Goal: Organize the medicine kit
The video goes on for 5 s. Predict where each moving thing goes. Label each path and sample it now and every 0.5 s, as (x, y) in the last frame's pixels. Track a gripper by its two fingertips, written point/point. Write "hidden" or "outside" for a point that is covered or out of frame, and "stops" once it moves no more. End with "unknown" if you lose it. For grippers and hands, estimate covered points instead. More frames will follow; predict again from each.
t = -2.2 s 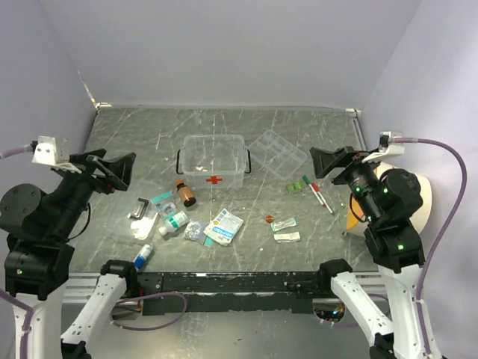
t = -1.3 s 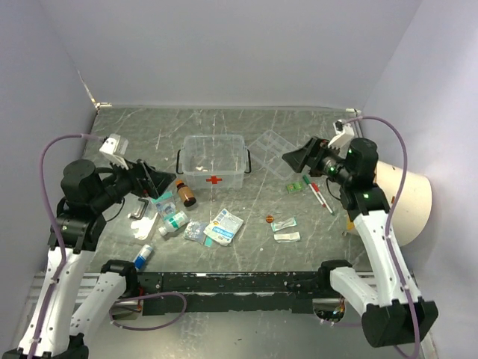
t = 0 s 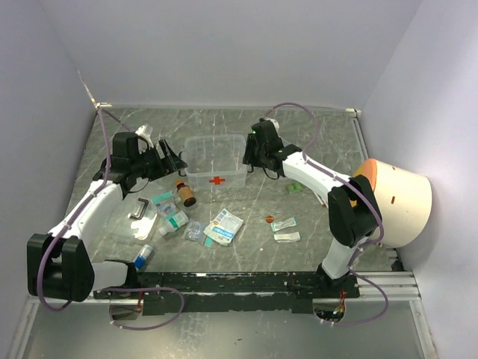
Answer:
clear first-aid box with red cross: (216, 162) (231, 166) (235, 168) stops
brown bottle with orange cap: (185, 194) (185, 194) (185, 194) (184, 194) (180, 184) (184, 161) (198, 158) (202, 163) (204, 163) (210, 163) (221, 166)
robot's left gripper: (171, 172)/(187, 165) (178, 177)/(192, 171) (172, 187)/(189, 180) (175, 197)/(189, 191) (175, 192)/(185, 188) (183, 162)/(192, 160) (199, 158)/(204, 161) (202, 164)/(207, 169) (202, 165)/(208, 171) (178, 159)/(196, 163) (180, 164)/(195, 164)
robot's right gripper: (245, 159)/(255, 161) (264, 169)/(274, 172) (261, 160)/(276, 164) (261, 166)/(276, 171) (245, 172)/(260, 172) (218, 174)/(231, 170) (207, 170)/(215, 163) (202, 152)/(209, 150) (197, 158)/(203, 158) (212, 144)/(221, 146) (218, 159)/(228, 161)

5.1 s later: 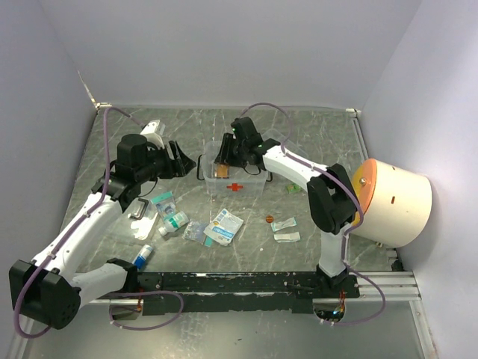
brown bottle with orange cap: (223, 166) (218, 172) (215, 176) (212, 180) hidden hidden hidden (211, 183) stops
robot's left gripper: (180, 164)/(195, 164) (178, 166)/(194, 165) (177, 166)/(193, 165) (175, 165)/(190, 164) (171, 166)/(187, 164) (135, 137)/(156, 137) (109, 127)/(134, 129) (111, 135)/(135, 134) (108, 136)/(133, 133) (111, 138)/(136, 136) (113, 139)/(138, 137)
robot's right gripper: (217, 162)/(227, 164) (213, 168)/(222, 170) (209, 175)/(220, 178) (210, 178)/(217, 179) (209, 168)/(221, 170) (204, 164)/(219, 158) (176, 217)/(185, 201) (171, 228)/(175, 210) (171, 237)/(173, 218) (178, 235)/(178, 223) (176, 235)/(176, 221)

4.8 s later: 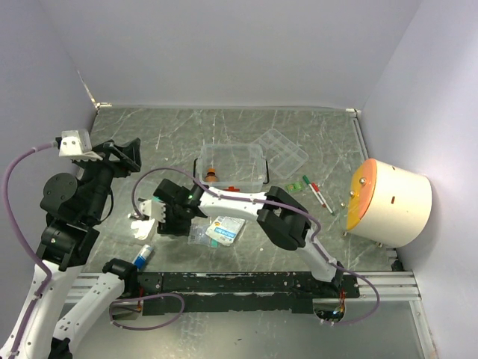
white bottle with green label: hidden hidden (178, 197) (215, 169) (227, 165) (225, 171) (224, 181) stops
robot's left gripper: (112, 139)/(137, 137) (109, 140)/(134, 137) (100, 148)/(123, 141) (119, 172)/(138, 166) (136, 157)/(156, 151) (138, 158)/(158, 151) (137, 159)/(156, 151) (138, 159)/(157, 152) (139, 160)/(158, 153) (140, 161)/(159, 153) (158, 157)/(175, 154)
robot's right gripper: (177, 235)/(177, 221) (174, 233)/(175, 222) (176, 204)/(184, 195) (218, 170)/(229, 170) (222, 162)/(233, 163) (219, 171)/(230, 172) (219, 180)/(230, 180) (219, 172)/(228, 173) (221, 175)/(228, 175) (218, 175)/(229, 176) (214, 163)/(228, 163)

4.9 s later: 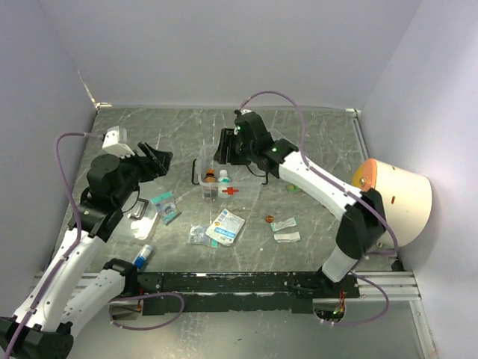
white and blue gauze packet: (225, 227) (225, 227) (225, 227) (224, 227) (222, 226) (221, 225) (218, 221) (214, 193) (214, 168) (213, 159) (211, 150)
robot's left gripper: (152, 157)/(170, 153) (179, 181)/(192, 181) (188, 206)/(199, 205) (190, 204)/(201, 203) (186, 197)/(199, 196) (184, 197)/(197, 196) (177, 191)/(191, 189) (171, 165)/(188, 161) (185, 158)/(198, 146) (198, 159)/(208, 143) (202, 148)/(203, 146)
robot's right gripper: (215, 158)/(228, 159) (226, 204)/(241, 203) (236, 224)/(247, 228) (235, 221)/(242, 224) (236, 220)/(237, 220) (230, 221)/(237, 224) (228, 214)/(229, 214) (221, 182)/(222, 181) (221, 159)/(222, 157) (216, 151)/(217, 149) (210, 159)/(217, 150)

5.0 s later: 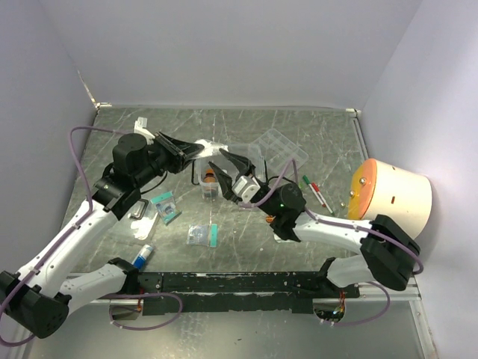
white and blue gauze packet: (211, 149) (197, 142) (190, 137) (188, 137) (185, 140) (212, 146) (241, 159) (241, 168) (239, 178) (239, 185) (242, 188)
robot's left gripper: (201, 148)/(202, 146) (190, 139)/(190, 139) (182, 135)/(184, 135) (182, 134)/(184, 134) (179, 138)/(183, 138) (149, 146)/(166, 142) (143, 152)/(162, 147) (143, 153)/(161, 149) (145, 156)/(163, 151) stops
robot's right gripper: (209, 161)/(218, 150) (206, 155)/(223, 141) (209, 143)/(217, 149) (198, 136)/(200, 146) (193, 142)/(193, 144) (218, 147)/(219, 147) (247, 157)/(249, 157) (244, 171)/(246, 171) (235, 176)/(237, 176) (235, 179)/(239, 180) (241, 172)/(255, 173)

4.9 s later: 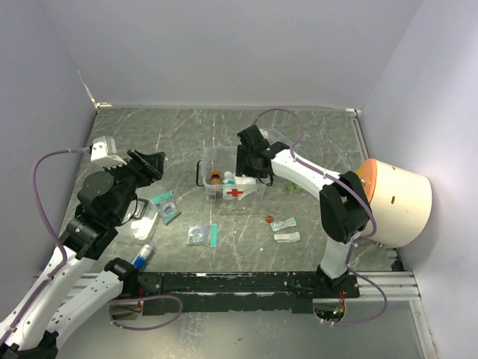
flat packet with teal ends: (166, 207) (166, 207) (166, 207) (166, 207) (166, 207) (166, 207) (168, 206) (161, 201) (162, 184) (172, 168) (186, 158)
robot's left gripper: (145, 156)/(163, 152) (146, 156)/(163, 152) (147, 157)/(165, 152) (146, 178)/(168, 167) (142, 205)/(157, 195) (149, 206)/(158, 199) (155, 199)/(155, 199) (157, 192)/(157, 192) (158, 174)/(158, 174) (170, 150)/(170, 150) (186, 142)/(186, 142)
robot's right gripper: (240, 175)/(254, 176) (241, 174)/(253, 174) (238, 185)/(248, 186) (239, 168)/(251, 169) (237, 168)/(245, 168) (234, 168)/(240, 168) (231, 168)/(237, 168) (235, 168)/(241, 168) (242, 180)/(247, 181) (230, 181)/(242, 180) (219, 169)/(225, 160)

